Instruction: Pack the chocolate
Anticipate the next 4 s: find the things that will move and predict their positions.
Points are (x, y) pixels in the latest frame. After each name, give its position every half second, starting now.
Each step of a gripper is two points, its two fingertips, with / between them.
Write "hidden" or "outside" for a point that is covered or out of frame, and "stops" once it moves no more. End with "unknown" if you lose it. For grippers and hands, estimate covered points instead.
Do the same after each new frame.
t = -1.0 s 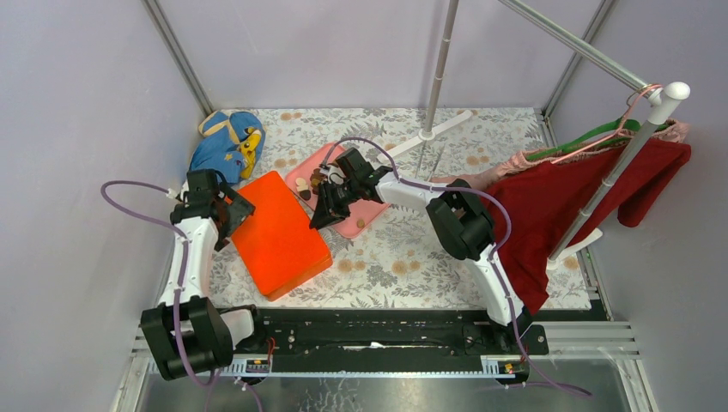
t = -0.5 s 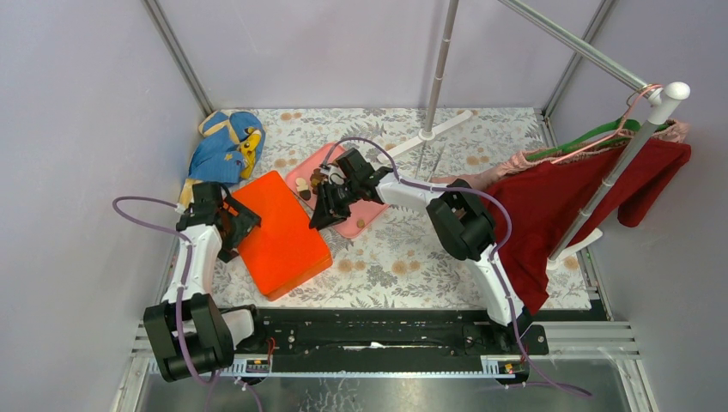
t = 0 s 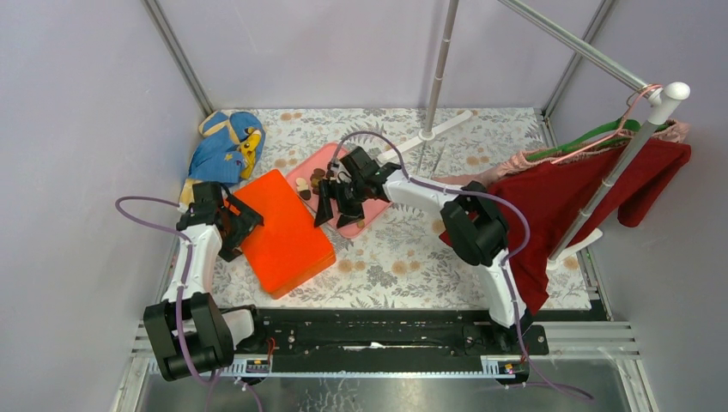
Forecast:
robot's left gripper: (242, 250)/(261, 224) (242, 247)/(262, 221) (239, 229)/(259, 203) (241, 187)/(257, 160) (274, 175)/(283, 164) (262, 147)/(273, 135) (277, 166)/(285, 160) (242, 141)/(264, 126) (231, 196)/(259, 179)
robot's right gripper: (316, 225)/(337, 226) (326, 214)/(326, 214) (330, 238)/(330, 238) (326, 219)/(326, 219) (335, 222)/(335, 222) (338, 221)/(338, 221) (339, 221)/(339, 221) (346, 212)/(350, 210) (371, 174)/(406, 168)

